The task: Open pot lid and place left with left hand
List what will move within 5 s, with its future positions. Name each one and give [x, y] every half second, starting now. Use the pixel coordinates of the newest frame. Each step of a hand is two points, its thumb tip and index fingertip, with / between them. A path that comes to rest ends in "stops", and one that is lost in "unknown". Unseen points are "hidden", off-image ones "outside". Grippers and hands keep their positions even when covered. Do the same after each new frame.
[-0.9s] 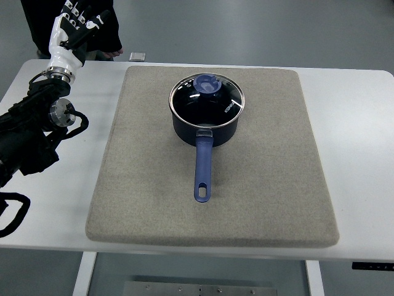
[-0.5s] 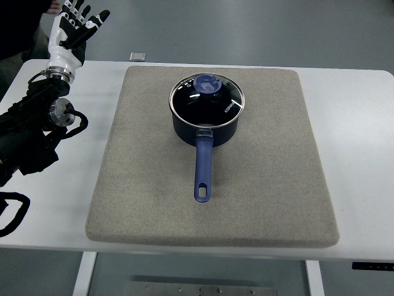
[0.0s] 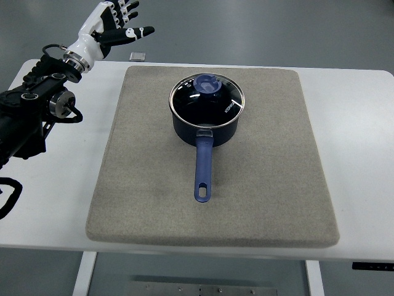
glass pot lid with blue knob: [207, 101] [207, 101] [207, 101] [207, 101] [207, 101] [201, 93] [187, 74] [174, 56] [134, 73] [135, 93] [141, 105]
left robot hand: [153, 30]/[137, 14] [170, 64]/[180, 13] [181, 76]/[206, 35] [192, 88]/[232, 57] [195, 93]/[229, 70] [191, 87]/[220, 69] [179, 70]/[203, 51] [167, 52]/[186, 33] [128, 71]/[143, 53] [129, 91]/[143, 73] [137, 97]/[152, 55]

